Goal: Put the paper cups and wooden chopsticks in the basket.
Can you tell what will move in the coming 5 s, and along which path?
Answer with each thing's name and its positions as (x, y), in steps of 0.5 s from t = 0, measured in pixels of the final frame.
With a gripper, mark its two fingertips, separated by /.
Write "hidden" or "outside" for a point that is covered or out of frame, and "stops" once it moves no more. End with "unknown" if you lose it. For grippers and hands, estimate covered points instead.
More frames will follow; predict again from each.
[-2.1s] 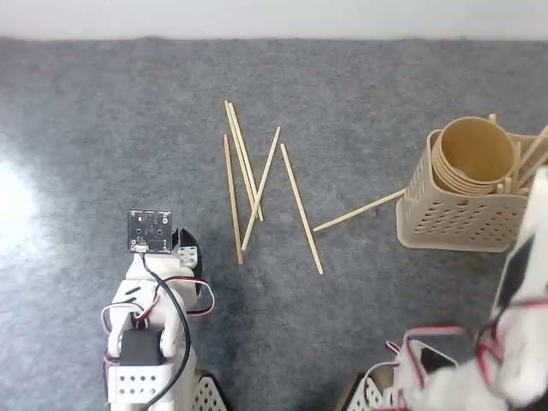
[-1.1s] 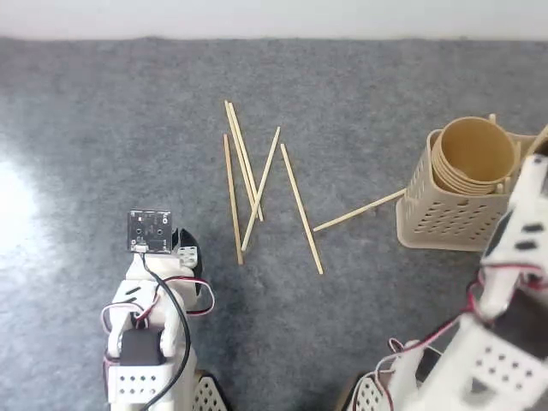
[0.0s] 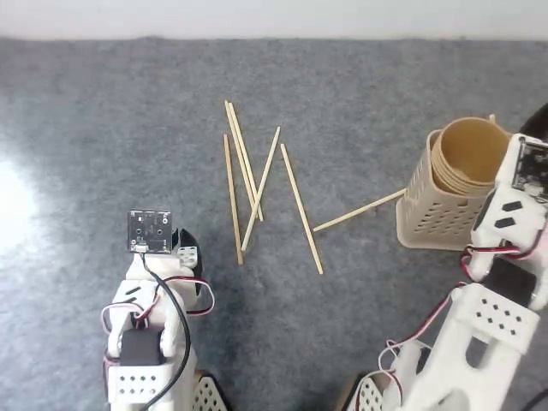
right gripper: (546, 104)/(546, 110) (545, 116)/(546, 120) (540, 121)/(546, 120) (463, 132)/(477, 126) (411, 164)/(423, 145) (370, 201)/(378, 166) (368, 215)/(369, 181) (364, 220)/(362, 188) (363, 219)/(361, 206) (366, 183)/(366, 176) (386, 114)/(391, 108)

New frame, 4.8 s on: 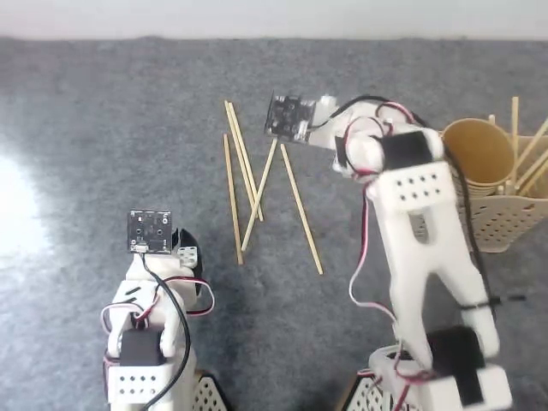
left gripper: (177, 228)/(182, 228) (177, 228)/(182, 228) (177, 228)/(182, 228) (177, 228)/(182, 228) (177, 228)/(182, 228) (179, 227)/(184, 228) (188, 226)/(193, 227) stops
right gripper: (368, 153)/(371, 146) (414, 56)/(421, 51) (546, 84)/(546, 85) outside outside outside (541, 119)/(546, 137) (422, 159)/(478, 156) (421, 183)/(481, 172) (436, 182)/(479, 171) (435, 175)/(459, 167)

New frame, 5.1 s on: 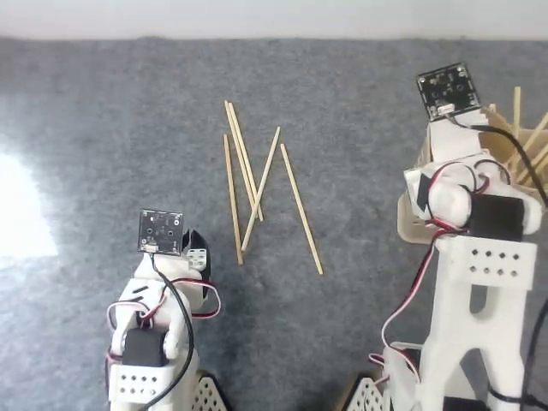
beige plastic basket: (481, 187) (477, 192) (475, 193) (473, 195) (472, 198) (470, 200) (469, 207) stops
stack of paper cups: (474, 155) (470, 158) (466, 157) (462, 157) (460, 157) (458, 158) (455, 161) stops
wooden chopstick: (533, 171) (531, 183) (529, 185) (527, 189) (524, 195) (522, 200) (520, 212) (519, 217) hidden (519, 217) (519, 218)
wooden chopstick: (515, 147) (514, 162) (510, 161) (508, 161) (508, 165) (508, 168) (505, 173) stops
right gripper: (433, 174)/(455, 167) (427, 176)/(439, 171) (421, 177)/(433, 172) (416, 177)/(428, 171) (415, 175)/(427, 170) (414, 173)/(426, 168) (391, 171)/(423, 159) (438, 165)/(473, 157) (526, 175)/(546, 175) outside outside

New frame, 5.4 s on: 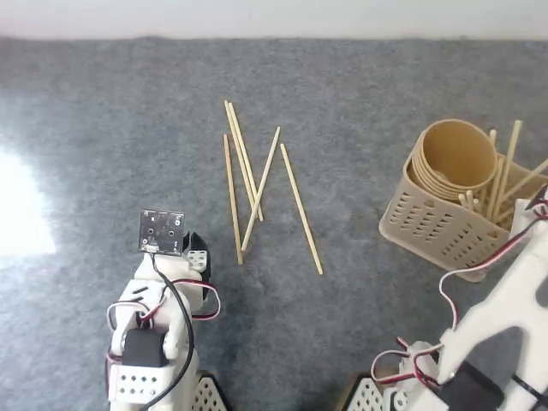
beige plastic basket: (469, 212) (458, 204) (382, 180) (375, 178) (368, 176) (371, 169) stops
stack of paper cups: (453, 164) (441, 158) (356, 135) (349, 135) (343, 134) (345, 116) stops
wooden chopstick: (519, 218) (509, 207) (426, 169) (419, 169) (411, 170) (418, 155) stops
wooden chopstick: (504, 177) (501, 170) (417, 144) (411, 145) (405, 147) (403, 140) stops
left gripper: (189, 231)/(194, 232) (189, 231)/(194, 232) (189, 231)/(194, 232) (189, 229)/(194, 230) (189, 227)/(193, 228) (188, 226)/(193, 227) (191, 225)/(204, 227) (203, 221)/(253, 232) (218, 218)/(276, 240) (228, 211)/(284, 227) (239, 195)/(293, 216)
right gripper: (536, 235)/(546, 238) (525, 227)/(546, 231) (447, 186)/(474, 187) (439, 183)/(462, 182) (431, 181)/(451, 177) (434, 166)/(463, 161) (449, 159)/(482, 155) (482, 194)/(505, 192) (479, 254)/(489, 254) (451, 276)/(458, 276) (448, 276)/(454, 276)

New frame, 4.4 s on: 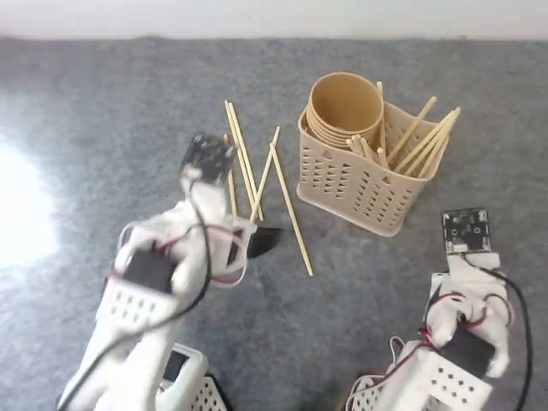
wooden chopstick: (241, 159) (241, 159) (241, 159) (241, 160) (249, 164) (256, 163) (246, 143) (255, 112) (314, 91) (377, 95) (398, 106)
wooden chopstick: (246, 162) (246, 162) (246, 162) (246, 162) (253, 165) (263, 167) stops
wooden chopstick: (261, 188) (261, 188) (261, 188) (261, 188) (263, 185) (268, 174) (271, 166) (271, 166) (271, 166) hidden hidden
left gripper: (226, 214)/(283, 229) (237, 198)/(292, 219) (246, 185)/(295, 207) (248, 183)/(275, 196) (253, 182)/(265, 188) (254, 176)/(261, 179) (243, 150)/(250, 153) (250, 121)/(258, 123) (307, 113)/(316, 115) (370, 107)/(384, 112) (395, 96)/(418, 104)
right gripper: (452, 276)/(459, 276) (448, 276)/(455, 276) (445, 276)/(451, 276) (441, 275)/(448, 275) (439, 274)/(446, 275) (439, 274)/(446, 275) (436, 273)/(443, 274) stops

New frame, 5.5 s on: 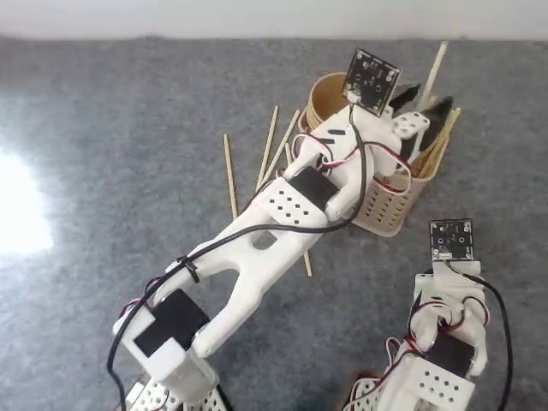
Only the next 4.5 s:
wooden chopstick: (419, 118) (411, 153) stops
wooden chopstick: (271, 166) (271, 166) (271, 166) (271, 166) (270, 165) (268, 163) (266, 161) (258, 151) (256, 116) (251, 82)
left gripper: (420, 84)/(452, 97) (402, 96)/(461, 140) (235, 84)/(273, 97) (237, 135)/(281, 150) (241, 166)/(282, 180) (246, 166)/(273, 175) (251, 165)/(265, 170) (252, 155)/(260, 158) (249, 124)/(257, 127) (243, 95)/(251, 98)

